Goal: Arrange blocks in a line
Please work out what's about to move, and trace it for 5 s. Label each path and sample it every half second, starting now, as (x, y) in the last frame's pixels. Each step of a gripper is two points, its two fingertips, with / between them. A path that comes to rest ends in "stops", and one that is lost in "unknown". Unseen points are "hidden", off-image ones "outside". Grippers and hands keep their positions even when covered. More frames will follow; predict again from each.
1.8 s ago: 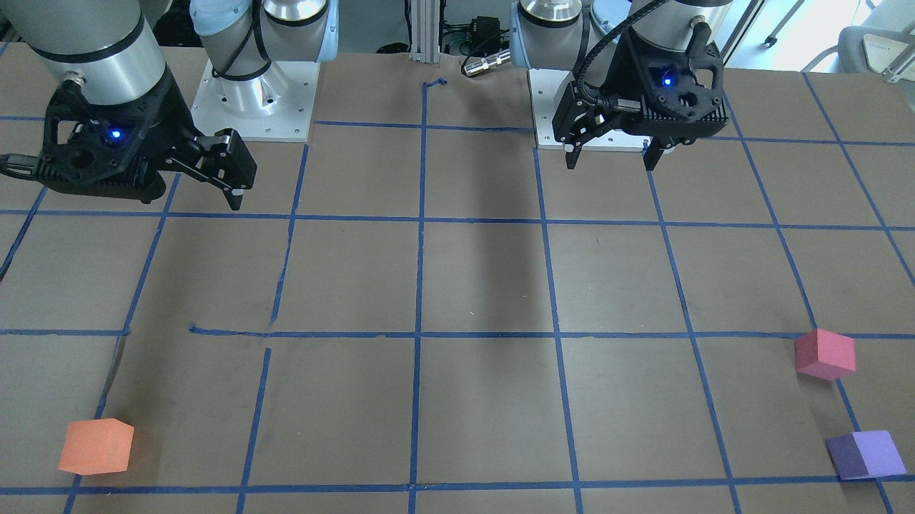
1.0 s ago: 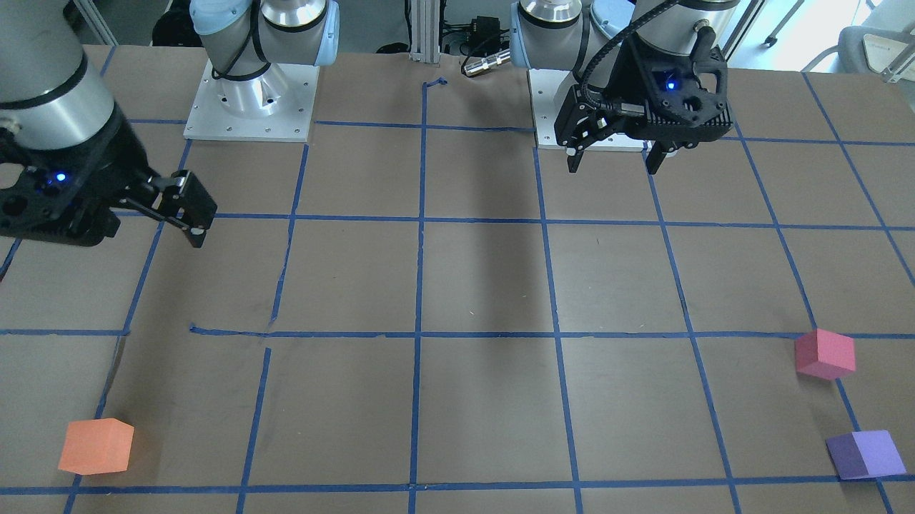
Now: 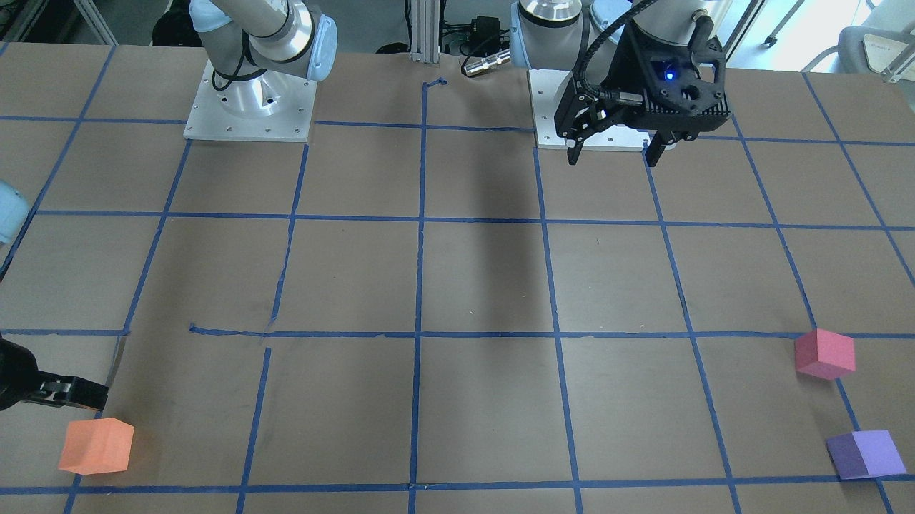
orange block: (96, 447) (96, 447) (98, 448) (102, 450) (150, 448) (259, 441) (347, 423) (413, 395) (446, 384) (455, 386) (457, 387)
robot's right gripper: (99, 401)/(33, 393) (114, 426)/(51, 421) (121, 437)/(66, 433) (120, 440)/(81, 440) (153, 440)/(112, 442) (269, 432)/(229, 433) (391, 404)/(355, 402) (452, 374)/(418, 371) (467, 367)/(434, 362) (473, 372)/(440, 370) (468, 376)/(410, 372)

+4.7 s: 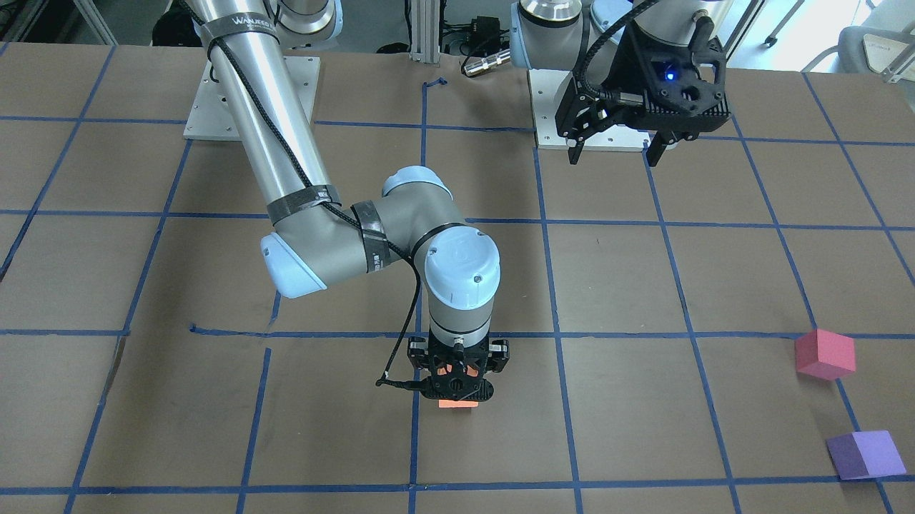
orange block: (457, 387) (457, 387) (457, 387) (457, 387) (457, 387) (457, 387) (457, 387) (457, 387) (459, 387) (547, 416) (634, 429)
robot's left gripper: (644, 163)/(574, 162) (643, 160)/(573, 158) (635, 221)/(567, 220) (606, 333)/(542, 331) (554, 399)/(493, 399) (504, 395)/(446, 401) (487, 393)/(432, 397) (483, 391)/(431, 393) (475, 392)/(445, 393) (543, 417)/(513, 422) (640, 442)/(611, 448)
robot's right gripper: (475, 372)/(438, 371) (446, 382)/(385, 379) (270, 355)/(201, 349) (191, 274)/(116, 271) (211, 240)/(132, 238) (223, 220)/(141, 218) (220, 216)/(139, 212) (227, 222)/(148, 217) stops

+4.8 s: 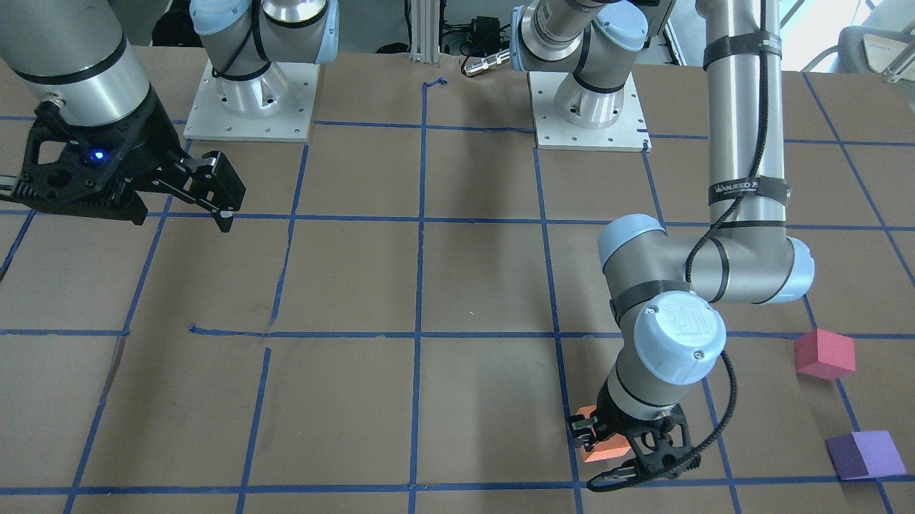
orange block: (603, 434) (687, 421) (771, 409) (855, 396) (856, 398) (853, 400) (852, 397) (849, 395) stops
robot's left gripper: (617, 436)/(588, 443) (716, 441)/(686, 445) (825, 404)/(796, 408) (872, 400)/(843, 405) (871, 404)/(842, 407) (868, 407)/(839, 409) (870, 403)/(841, 405) (860, 402)/(833, 404) (856, 402)/(829, 404) (864, 399)/(827, 402) (898, 375)/(842, 379)

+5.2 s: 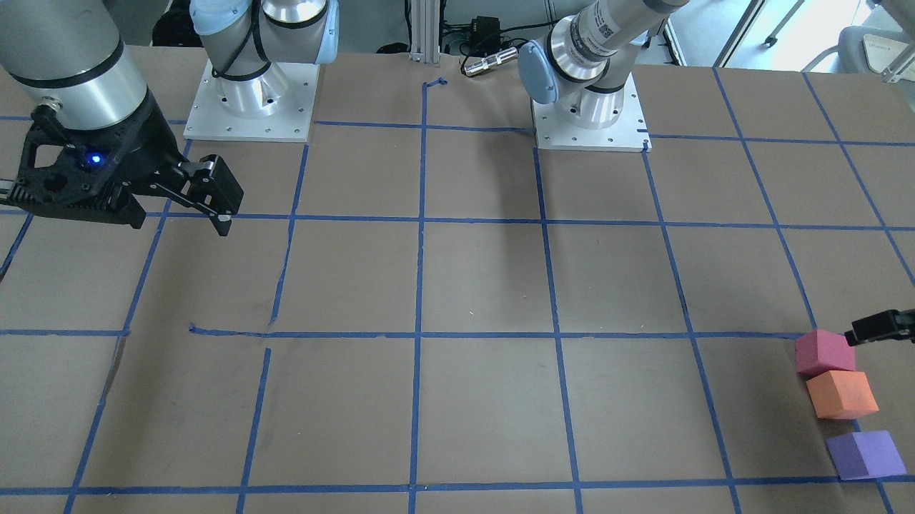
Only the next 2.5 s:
robot's left gripper: (905, 338)/(848, 342) (903, 225)/(837, 226) (786, 175)/(717, 182) (662, 204)/(592, 212) (640, 205)/(571, 210) (627, 200)/(558, 201)

